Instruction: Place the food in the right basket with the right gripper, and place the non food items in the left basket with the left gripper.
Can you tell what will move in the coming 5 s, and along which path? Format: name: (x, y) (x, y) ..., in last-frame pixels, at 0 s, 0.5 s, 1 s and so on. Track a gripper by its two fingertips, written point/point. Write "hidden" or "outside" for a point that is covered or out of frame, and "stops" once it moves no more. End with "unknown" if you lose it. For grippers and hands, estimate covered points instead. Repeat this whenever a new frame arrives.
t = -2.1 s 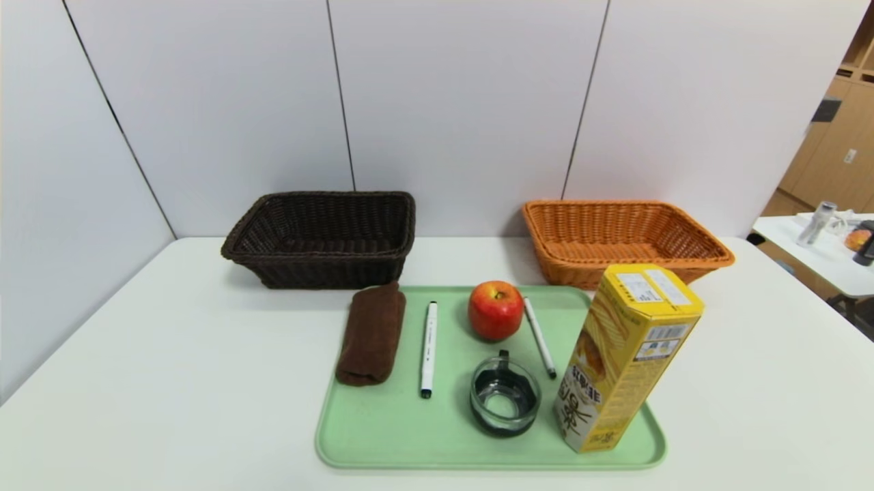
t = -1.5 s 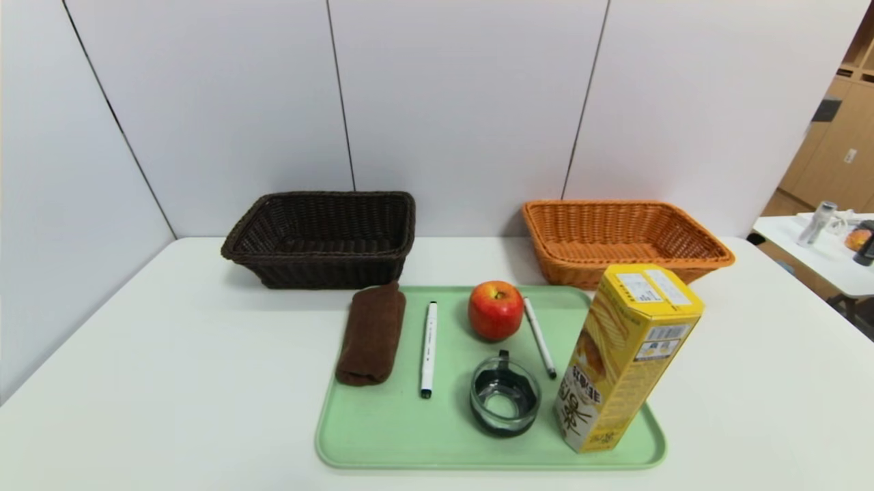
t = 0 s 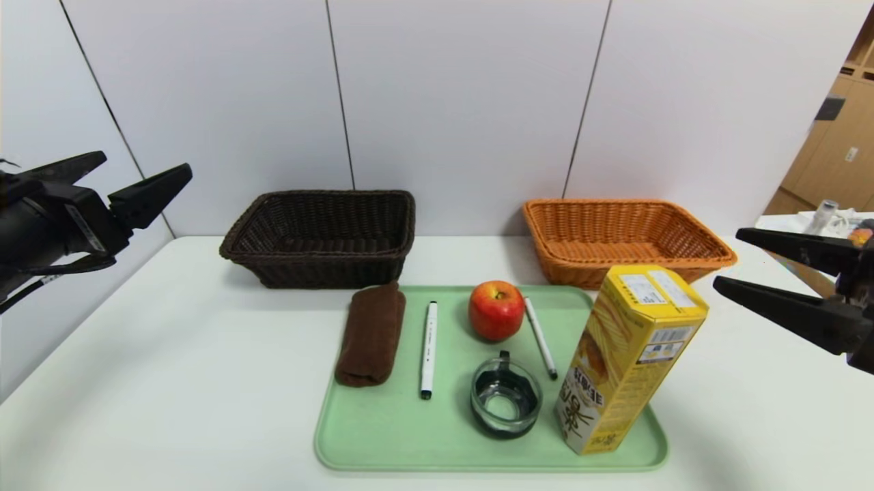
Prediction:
yellow snack box: (628, 359) (628, 359) (628, 359) (628, 359) (621, 352) (613, 343) (608, 329) (627, 283) (649, 228) (683, 139) (688, 147)
robot's left gripper: (108, 168)/(184, 177) (122, 175)/(195, 184) (124, 176)/(197, 185) (124, 177)/(198, 186) (125, 179)/(198, 188) (126, 182)/(198, 191) (127, 185)/(199, 195) (128, 188)/(200, 197) (128, 188)/(200, 196) (135, 194)/(205, 201) (137, 197)/(207, 204)
robot's right gripper: (730, 289)/(747, 243) (725, 348)/(723, 296) (674, 394)/(672, 333) (633, 405)/(628, 342) (603, 384)/(600, 328) (590, 384)/(588, 328) (588, 369)/(587, 342) (594, 364)/(592, 336) (622, 245)/(622, 226) (657, 160)/(672, 155) (662, 166)/(685, 165)

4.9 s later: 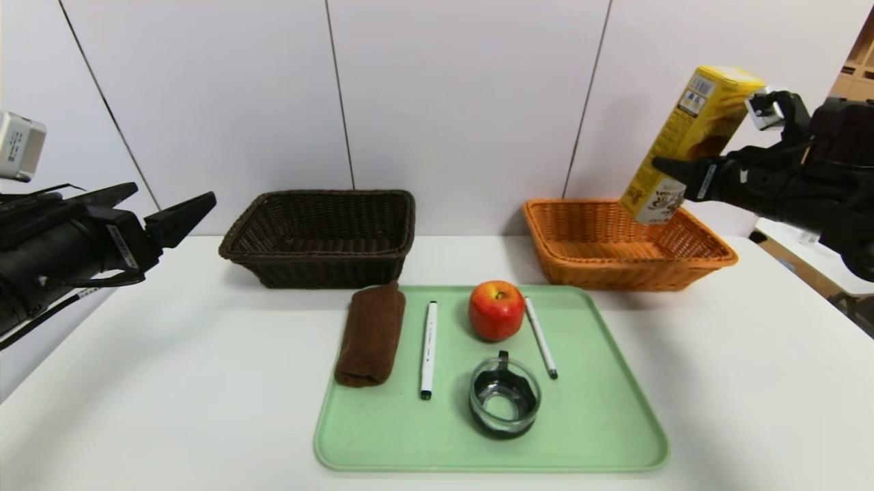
yellow snack box: (690, 143) (678, 168) (671, 184) (666, 197) stops
robot's right gripper: (663, 165)/(685, 163) (653, 186)/(677, 184) (650, 203)/(673, 202) (645, 207)/(675, 205) (640, 216)/(683, 214) (652, 231)/(703, 228) (632, 226)/(688, 224) (576, 252)/(637, 246) (528, 294)/(586, 280) (524, 324)/(581, 307) (527, 341)/(583, 323)

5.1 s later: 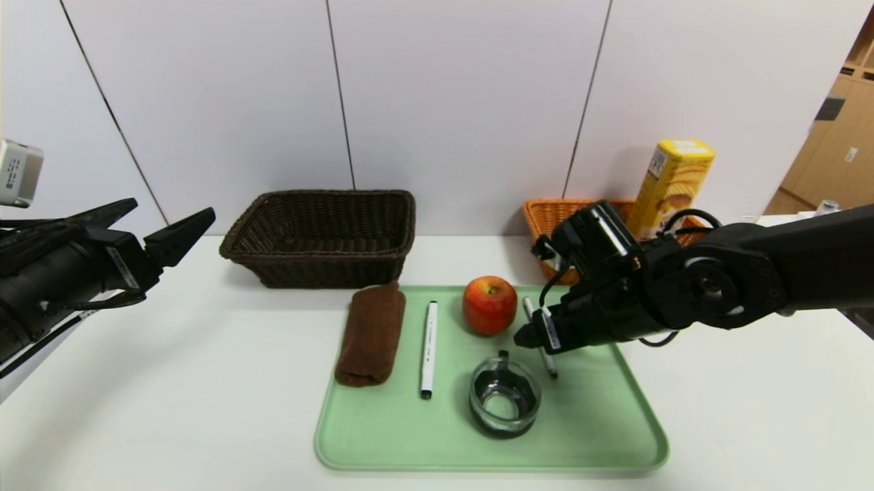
white pen with grey tip: (539, 337) (540, 337) (546, 337) (548, 300) (536, 254) (440, 158) (361, 150) (354, 170) (353, 220) (326, 250) (326, 248)
robot's right gripper: (525, 340)/(581, 323) (530, 343)/(573, 330) (550, 337)/(553, 337) (552, 330)/(554, 329) (546, 247)/(549, 246) (443, 167)/(446, 166) (367, 165)/(370, 164) (363, 187)/(366, 185) (355, 201)/(376, 191) (362, 192)/(406, 174) (413, 174)/(468, 153)

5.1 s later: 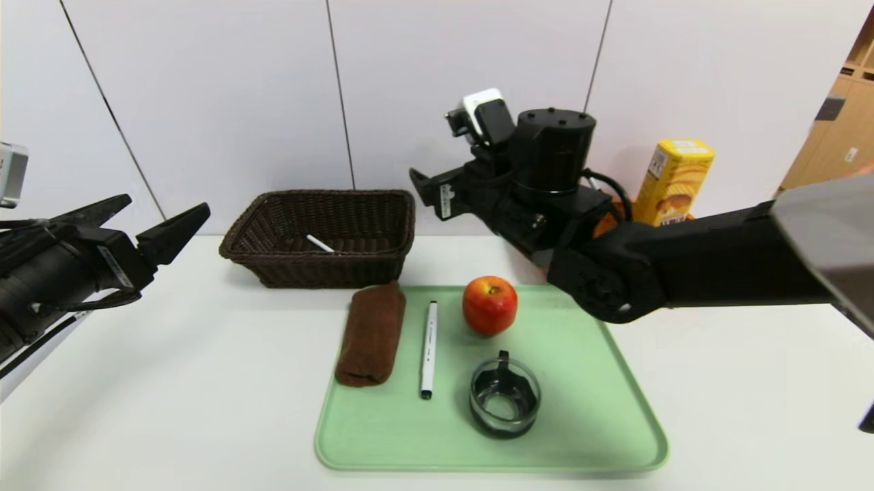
red apple: (489, 306) (489, 306) (489, 306) (489, 306) (490, 296) (493, 273) (497, 250) (555, 162) (591, 176) (587, 213) (581, 230)
robot's right gripper: (421, 173)/(478, 152) (470, 212)/(532, 193) (485, 292)/(547, 269) (467, 308)/(526, 289) (466, 315)/(523, 299) (475, 313)/(514, 301) (477, 267)/(520, 257) (550, 141)/(594, 135) (578, 188)/(618, 182) (574, 224)/(610, 218) (573, 232)/(609, 226)

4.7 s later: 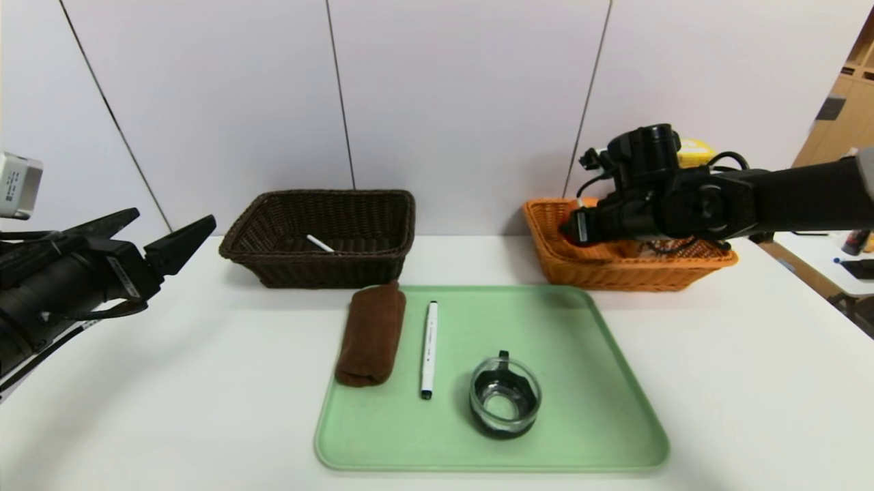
red apple: (584, 224) (579, 234) (579, 240) stops
rolled brown towel: (371, 336) (371, 336) (371, 336) (371, 336) (371, 336) (371, 336) (371, 336) (371, 336) (371, 336) (371, 336) (361, 284)
robot's left gripper: (139, 221)/(207, 226) (140, 222)/(208, 227) (140, 223)/(208, 228) (139, 223)/(207, 228) (159, 231)/(222, 233) (232, 235)/(289, 239) (300, 290)/(368, 292) (338, 319)/(401, 326) (349, 330)/(398, 337) (368, 332)/(379, 333) (375, 317)/(386, 319)
robot's right gripper: (572, 229)/(608, 223) (571, 235)/(612, 228) (569, 234)/(617, 226) (581, 197)/(638, 193) (629, 219)/(696, 215) (702, 303)/(778, 295) (720, 298)/(799, 290) stops

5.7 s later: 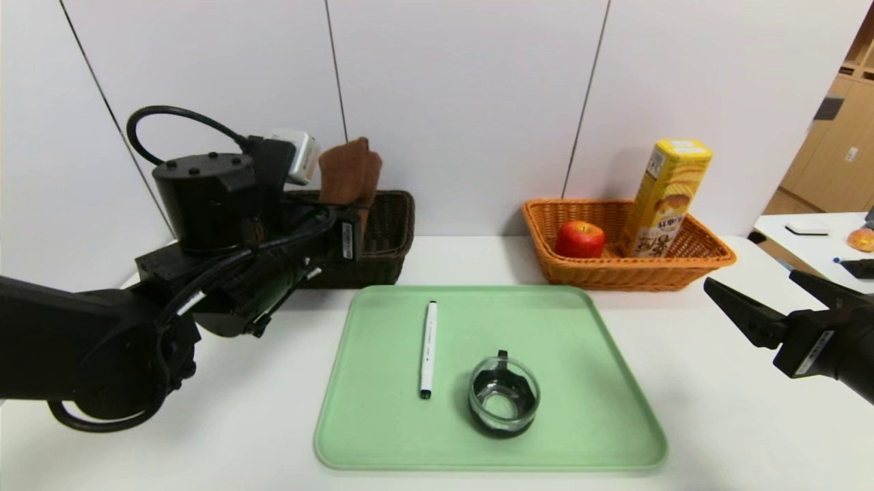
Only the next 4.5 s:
rolled brown towel: (343, 199) (294, 185) (288, 210) (289, 220) (298, 239) stops
robot's left gripper: (339, 202)/(351, 204) (281, 200)/(292, 201) (288, 213)/(298, 214) (276, 213)/(309, 214) (267, 208)/(314, 209) (330, 217)/(389, 215) (365, 290)/(431, 298) (374, 315)/(437, 326) (385, 320)/(444, 331) (392, 326)/(429, 333)
robot's right gripper: (716, 288)/(794, 281) (715, 288)/(794, 280) (715, 296)/(794, 288) (713, 298)/(789, 289) (713, 297)/(790, 288) (713, 298)/(790, 289) (713, 294)/(790, 283) (712, 299)/(788, 284) (713, 303)/(788, 288) (710, 307)/(784, 291)

